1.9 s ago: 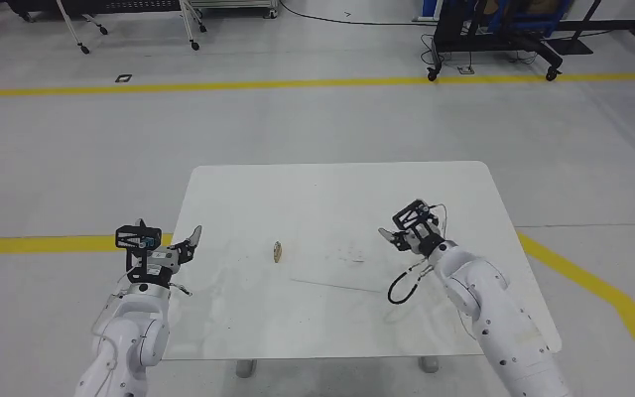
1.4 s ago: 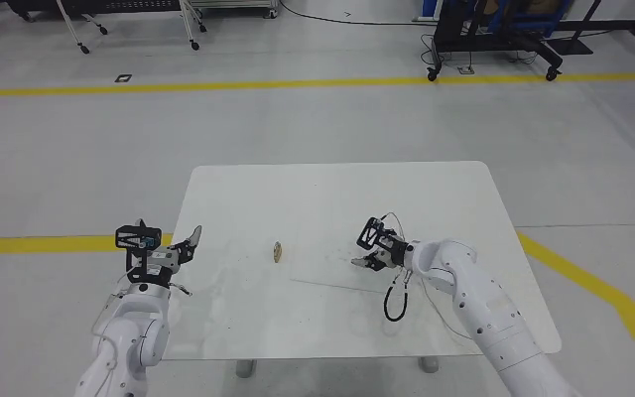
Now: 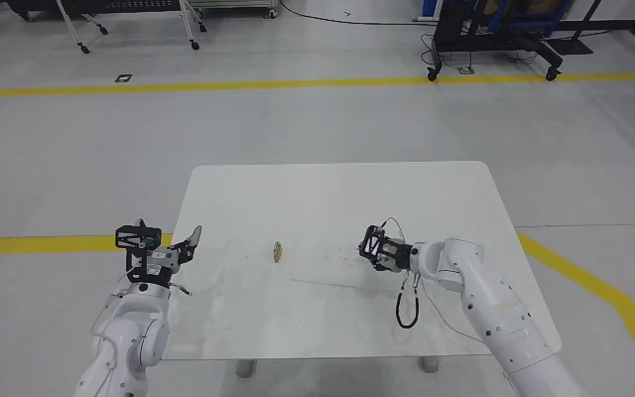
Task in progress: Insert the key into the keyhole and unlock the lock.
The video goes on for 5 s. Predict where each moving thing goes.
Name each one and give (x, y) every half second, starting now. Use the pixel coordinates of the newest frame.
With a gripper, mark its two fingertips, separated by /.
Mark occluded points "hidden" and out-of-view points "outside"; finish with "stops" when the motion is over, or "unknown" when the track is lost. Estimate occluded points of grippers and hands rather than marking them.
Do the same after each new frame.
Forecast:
small silver key: (359, 249) (369, 230) (352, 232) (343, 224) (343, 224) (343, 224) (340, 222) (341, 218) (338, 218) stops
robot's left gripper: (142, 221)/(206, 228) (142, 221)/(206, 228) (142, 221)/(206, 228) (143, 219)/(208, 227) (277, 198)/(309, 226) (316, 209)/(313, 209) (331, 217)/(334, 226) (337, 221)/(340, 227) (338, 222)/(339, 224) (339, 223)/(339, 223) (332, 220)/(332, 220)
robot's right gripper: (359, 251)/(359, 251) (368, 229)/(368, 229) (354, 231)/(354, 231) (344, 222)/(345, 222) (344, 222)/(345, 222) (344, 222)/(345, 222) (342, 218)/(342, 218) (342, 214)/(342, 214) (339, 217)/(339, 216) (339, 217)/(339, 216) (364, 225)/(367, 203)

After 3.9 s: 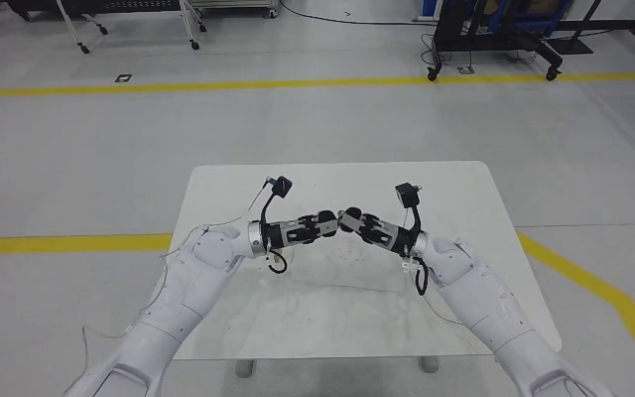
small silver key: (338, 218) (337, 217) (335, 216) (340, 238) (343, 253) (342, 254) (343, 255) (349, 249) (363, 234) (368, 228) (368, 228)
robot's left gripper: (338, 222)/(340, 224) (339, 223)/(339, 223) (334, 221)/(334, 221) (337, 242)/(337, 242) (341, 256)/(341, 256) (341, 259)/(341, 259) (339, 257)/(339, 257) (338, 253)/(338, 253) (296, 194)/(309, 214) (253, 232)/(289, 268) (270, 238)/(289, 254)
robot's right gripper: (340, 216)/(340, 216) (339, 217)/(339, 216) (356, 223)/(358, 207) (359, 242)/(363, 212) (350, 253)/(352, 231) (342, 250)/(343, 240) (342, 250)/(342, 250) (344, 254)/(344, 254) (372, 227)/(372, 227) stops

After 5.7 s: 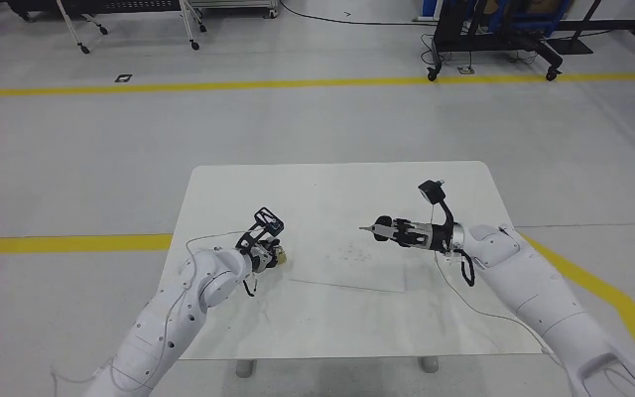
small silver key: (368, 228) (368, 228) (368, 228) (368, 228) (368, 228) (354, 213) (343, 201) (341, 201) stops
brass padlock: (279, 253) (283, 246) (289, 232) (308, 189) (319, 191) (317, 189) (316, 189) (317, 191) (318, 193) stops
robot's left gripper: (279, 247)/(280, 247) (285, 243)/(286, 243) (287, 231)/(287, 231) (309, 187)/(309, 186) (321, 188)/(321, 187) (310, 186)/(310, 185) (317, 186)/(317, 186) stops
robot's right gripper: (372, 228)/(372, 227) (372, 228)/(372, 227) (372, 228)/(372, 227) (372, 228)/(372, 227) (372, 228)/(372, 227) (341, 225)/(341, 225) (345, 202)/(345, 202) stops

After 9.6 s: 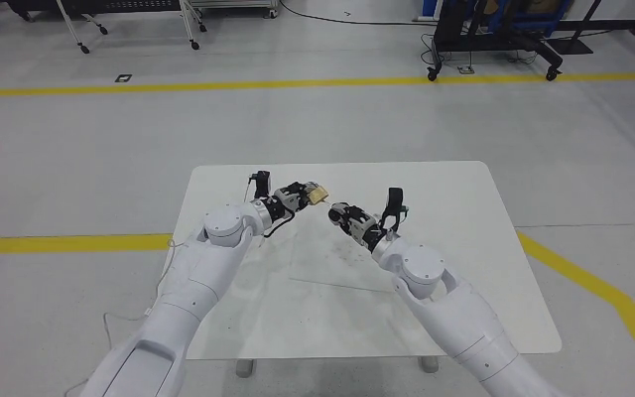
robot's right gripper: (333, 203)/(333, 204) (334, 199)/(334, 199) (337, 196)/(337, 196) (335, 197)/(335, 197) (330, 200)/(330, 200) (340, 186)/(340, 186) (337, 191)/(337, 191) (333, 199)/(333, 199) (335, 199)/(335, 199) (331, 210)/(331, 210) (329, 206)/(329, 207)

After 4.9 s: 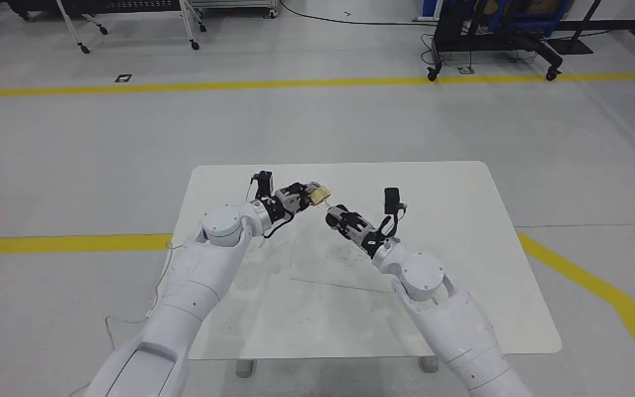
small silver key: (327, 203) (328, 201) (330, 198) (329, 196) (327, 197) (330, 199) (334, 199) (341, 197) (342, 195) (342, 196) (342, 200)
brass padlock: (317, 194) (319, 192) (320, 190) (321, 188) (320, 186) (322, 189) (325, 190) (330, 190) stops
robot's right gripper: (329, 207)/(329, 207) (329, 208)/(329, 208) (333, 201)/(334, 205) (336, 191)/(340, 221) (346, 186)/(333, 219) (333, 194)/(327, 212) (334, 198)/(334, 199) (342, 195)/(342, 195) (342, 193)/(342, 194) (349, 182)/(337, 202) (348, 184)/(341, 201)

